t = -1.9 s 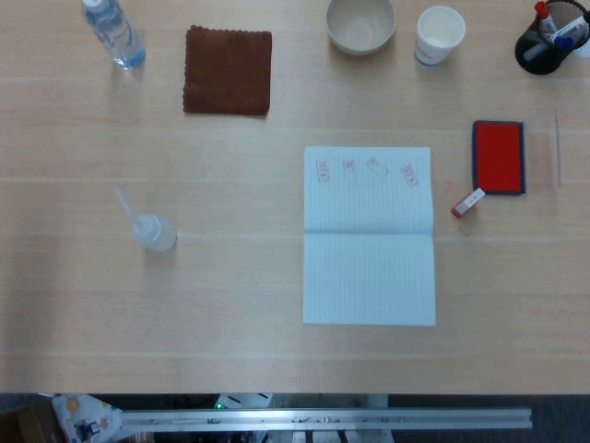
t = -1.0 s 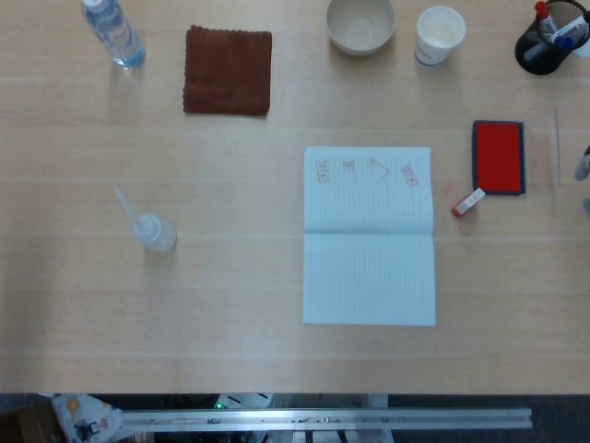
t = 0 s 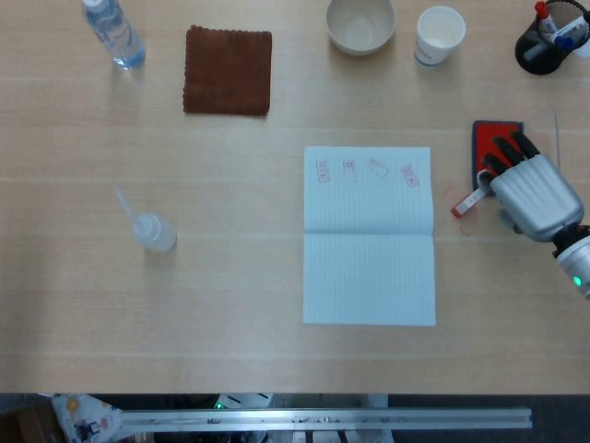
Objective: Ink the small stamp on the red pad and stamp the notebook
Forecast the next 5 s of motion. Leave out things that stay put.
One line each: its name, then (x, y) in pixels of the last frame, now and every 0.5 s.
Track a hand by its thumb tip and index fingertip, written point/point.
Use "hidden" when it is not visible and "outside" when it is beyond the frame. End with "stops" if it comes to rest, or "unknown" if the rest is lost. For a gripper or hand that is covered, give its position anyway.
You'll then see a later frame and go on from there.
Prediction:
small red and white stamp: (468, 203) (468, 203) (468, 203) (467, 203) (479, 189) (511, 170) (505, 170) (503, 175) (505, 172) stops
five-fingered robot hand: (503, 213)/(486, 189) (487, 212)/(468, 186) (479, 211)/(462, 188) (476, 208)/(464, 195) (488, 193)/(481, 180) (517, 177)/(511, 162) (511, 177)/(506, 163) (508, 181)/(504, 166) (510, 179)/(506, 164) stops

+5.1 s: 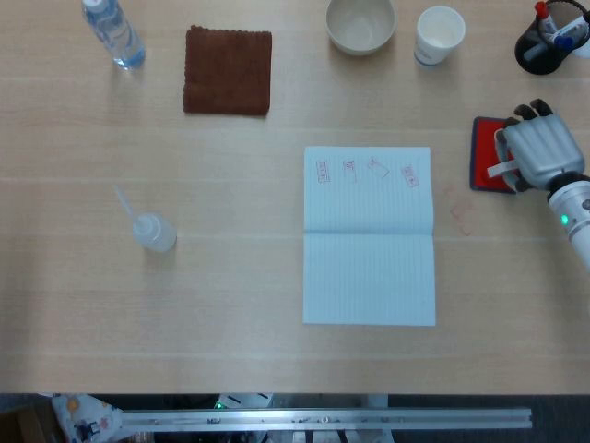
small red and white stamp: (501, 170) (470, 173) (413, 194) (399, 197) (395, 198) (395, 198) (400, 197) (420, 189) (449, 202) (469, 224) (476, 225)
five-fingered robot hand: (507, 176)/(503, 162) (475, 181)/(471, 163) (425, 195)/(412, 183) (408, 201)/(399, 187) (405, 203)/(395, 188) (404, 203)/(394, 189) (407, 202)/(398, 188) (426, 194)/(419, 180) (456, 207)/(448, 193) (477, 229)/(469, 214) (483, 230)/(474, 215)

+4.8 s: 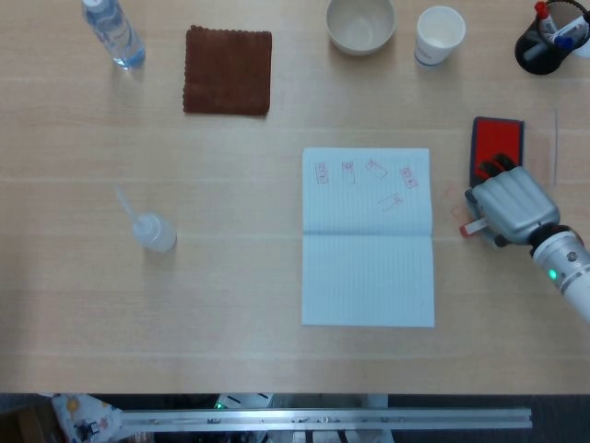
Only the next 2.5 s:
five-fingered robot hand: (484, 231)/(477, 217) (483, 229)/(471, 211) (484, 226)/(470, 205) (485, 222)/(473, 201) (511, 202)/(499, 180) outside

